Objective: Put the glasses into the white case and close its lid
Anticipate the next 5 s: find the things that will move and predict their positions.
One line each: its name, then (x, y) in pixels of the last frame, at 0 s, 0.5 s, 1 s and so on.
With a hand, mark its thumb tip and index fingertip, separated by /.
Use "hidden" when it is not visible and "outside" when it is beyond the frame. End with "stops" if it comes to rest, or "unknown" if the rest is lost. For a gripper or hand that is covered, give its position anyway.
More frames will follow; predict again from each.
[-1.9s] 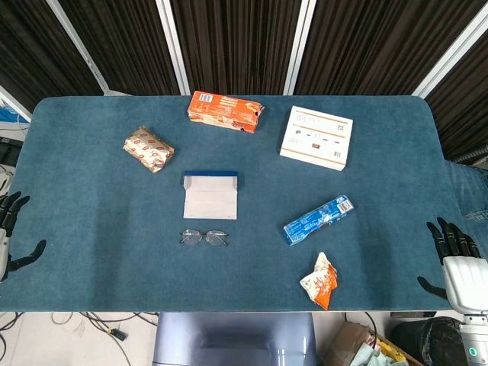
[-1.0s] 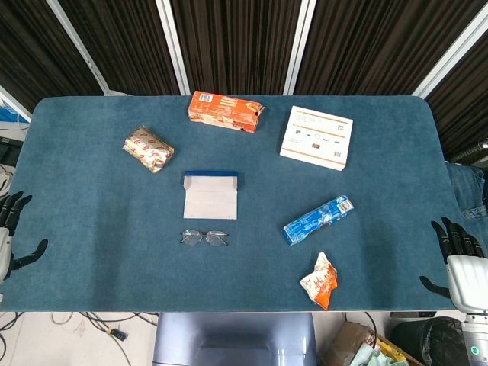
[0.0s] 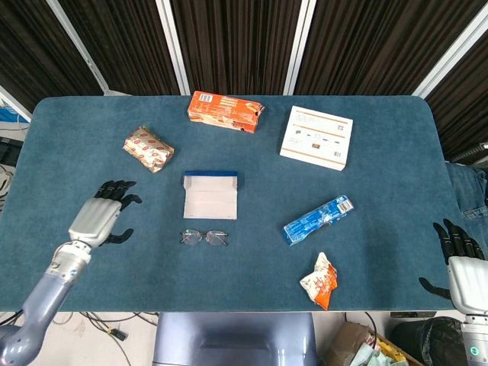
left robot hand: (132, 230)/(141, 202) (175, 233)/(181, 213) (193, 229)/(197, 216) (199, 233)/(201, 223) (202, 235)/(202, 230) (203, 236)/(203, 232) (204, 236)/(204, 233) (203, 236)/(203, 233) (204, 236)/(204, 233) (202, 234)/(203, 231) (201, 229)/(203, 225)

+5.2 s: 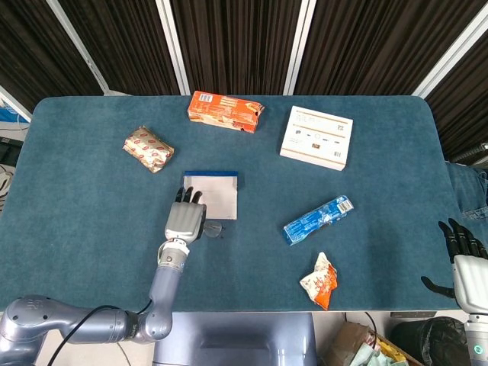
wire-frame glasses: (201, 227) (207, 209) (204, 198) (208, 195) (209, 193) stops
left robot hand: (201, 226)/(203, 222) (206, 209)/(207, 205) (204, 198)/(204, 194) (208, 195)/(208, 190) (208, 193)/(208, 189) (210, 192)/(210, 188) (216, 195)/(218, 183) (212, 202)/(217, 178) (205, 220)/(211, 189) stops

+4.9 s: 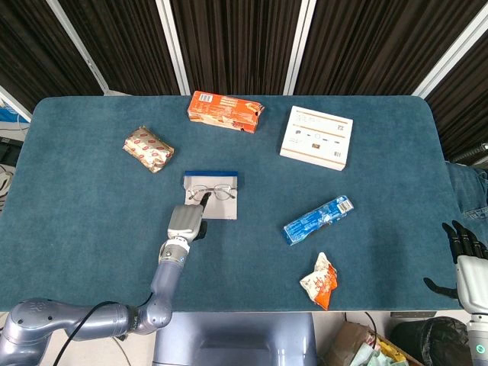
left robot hand: (205, 221)/(210, 192) (207, 218)/(210, 190) (207, 217)/(210, 189) (206, 217)/(208, 188) (206, 213)/(208, 185) (207, 210)/(209, 181) stops

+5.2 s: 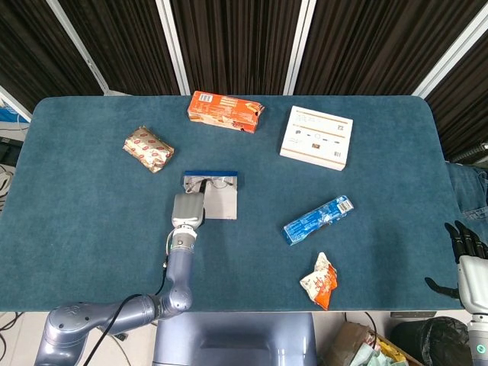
white and blue glasses case: (210, 195) (210, 195) (210, 195) (210, 195) (210, 195) (210, 195) (210, 195) (210, 194) (212, 190) (212, 186) (213, 182)
left robot hand: (204, 208)/(206, 179) (205, 208)/(208, 179) (208, 215)/(213, 189) (202, 231)/(210, 194) (200, 226)/(210, 191) (201, 224)/(213, 193) (201, 222)/(213, 191) (201, 219)/(213, 192) (202, 215)/(212, 191) (202, 210)/(212, 188) (200, 203)/(209, 182)

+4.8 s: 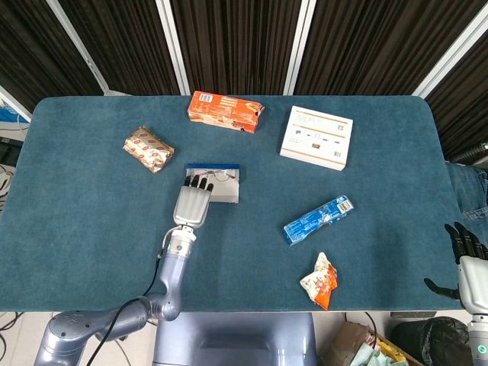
wire-frame glasses: (212, 176) (212, 176) (212, 176) (212, 176) (210, 179) (197, 192) (188, 202) (192, 203) (195, 202) (196, 198) hidden
white and blue glasses case: (213, 183) (213, 181) (213, 181) (213, 181) (211, 183) (197, 194) (189, 204) (193, 206) (196, 203) (197, 199) (197, 198)
left robot hand: (201, 205)/(211, 184) (198, 201)/(207, 181) (197, 201)/(206, 182) (196, 201)/(205, 183) (193, 201)/(201, 183) (176, 204)/(182, 188) (172, 212)/(176, 198) (179, 216)/(182, 201) (181, 210)/(183, 197) (181, 203)/(182, 190) (181, 199)/(183, 186)

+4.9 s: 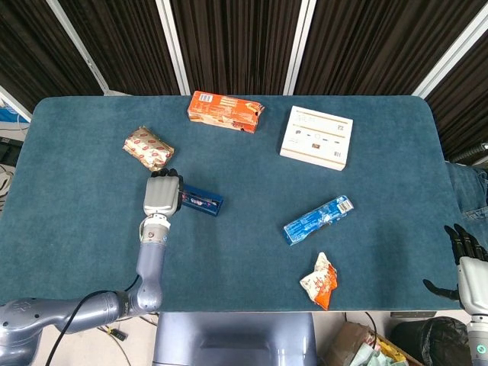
left robot hand: (181, 200)/(182, 187) (182, 197)/(184, 185) (184, 195)/(185, 183) (186, 194)/(189, 182) (189, 193)/(191, 181) (190, 191)/(191, 179) (190, 188)/(193, 158) (193, 189)/(202, 156) (190, 194)/(200, 165) (195, 198)/(206, 173) (197, 201)/(208, 178)

